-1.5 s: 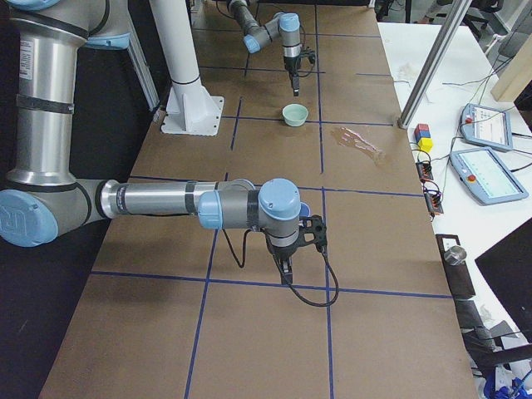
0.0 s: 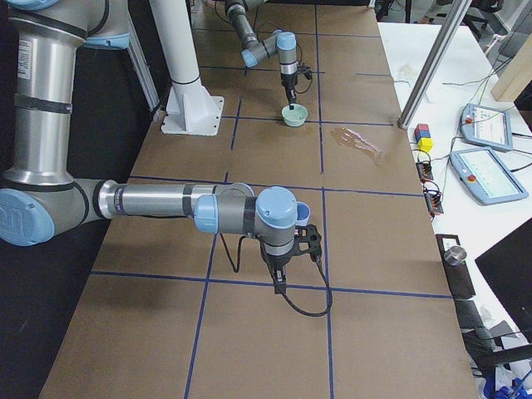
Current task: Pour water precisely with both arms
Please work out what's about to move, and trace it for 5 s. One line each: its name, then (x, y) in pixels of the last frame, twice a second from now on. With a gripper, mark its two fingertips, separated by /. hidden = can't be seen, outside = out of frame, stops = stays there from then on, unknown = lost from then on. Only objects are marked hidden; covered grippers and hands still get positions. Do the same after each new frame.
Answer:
pale green bowl: (295, 115) (300, 102) (307, 83) (311, 64) (307, 46) (303, 29) (303, 37) (303, 44) (302, 49) stops
robot's left gripper: (292, 111)/(292, 111) (295, 107)/(295, 108) (304, 85)/(305, 85) (313, 56)/(313, 56) (310, 31)/(310, 32) (304, 27)/(304, 28) (305, 33)/(305, 33) (302, 44)/(302, 44) (301, 45)/(302, 46) (302, 42)/(302, 45) (305, 34)/(303, 39)

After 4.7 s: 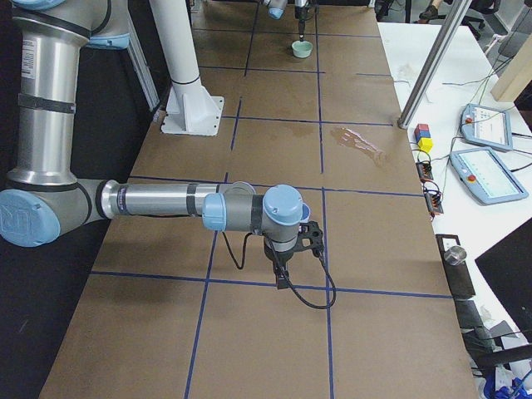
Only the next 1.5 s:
robot's left gripper: (302, 41)/(301, 44) (308, 26)/(305, 32) (308, 3)/(305, 9) outside/(300, 1)

